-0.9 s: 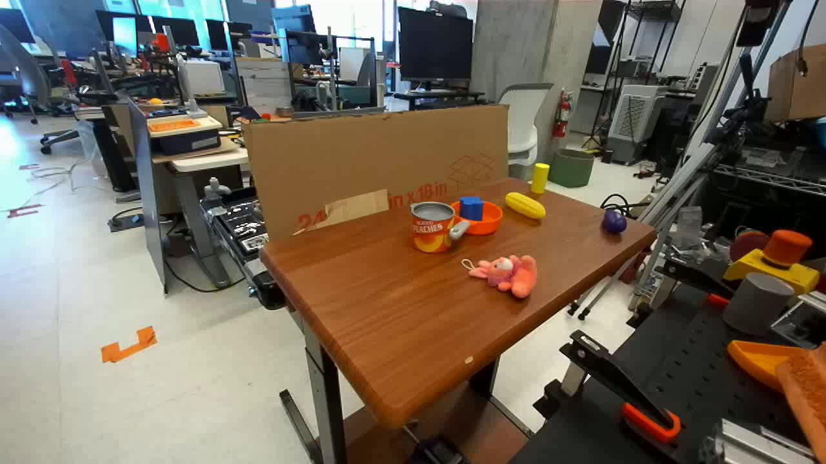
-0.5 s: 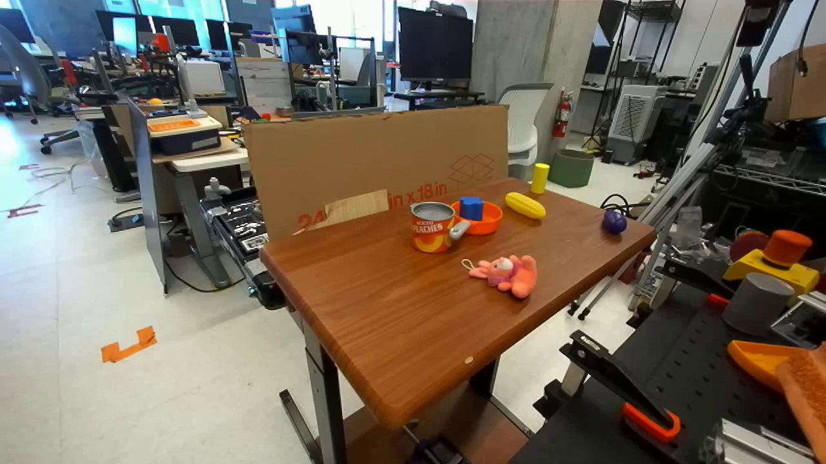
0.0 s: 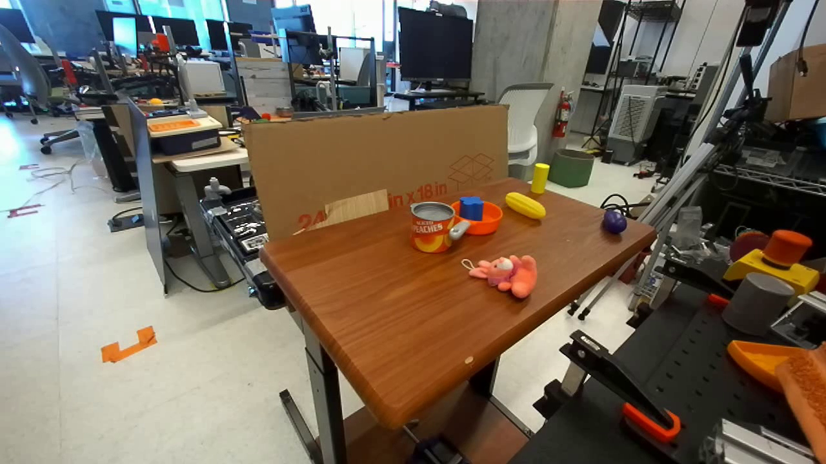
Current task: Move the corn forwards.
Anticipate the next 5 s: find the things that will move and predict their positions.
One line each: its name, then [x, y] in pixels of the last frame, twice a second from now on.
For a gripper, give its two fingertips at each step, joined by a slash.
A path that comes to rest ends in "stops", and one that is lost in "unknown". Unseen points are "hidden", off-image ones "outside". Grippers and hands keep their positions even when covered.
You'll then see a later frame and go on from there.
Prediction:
yellow toy corn: [525, 205] [525, 205] [525, 205] [525, 205] [525, 205] [525, 205] [525, 205] [525, 205] [525, 205] [537, 206] [554, 209]
gripper: [762, 27]/[752, 44] [762, 27]/[752, 44] [760, 29]/[750, 45] [704, 55]/[687, 62] [623, 85]/[601, 90] [573, 118]/[549, 123] [552, 156]/[527, 164] [543, 184]/[517, 194] [540, 203]/[516, 215] [532, 207]/[522, 214] [547, 213]/[538, 220]

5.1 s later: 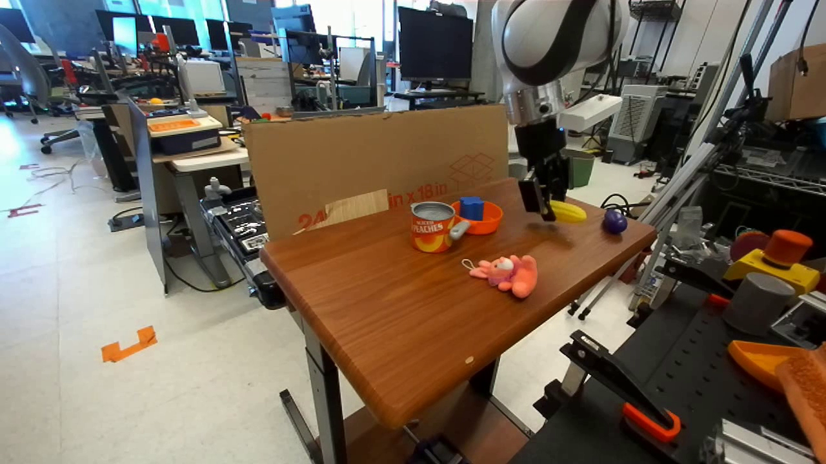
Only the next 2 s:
yellow toy corn: [564, 211] [614, 221] [594, 224] [588, 238] [584, 241]
gripper: [559, 217]/[550, 224] [608, 227]/[602, 237] [585, 228]/[579, 239] [583, 243]/[574, 255] [607, 229]/[590, 256]

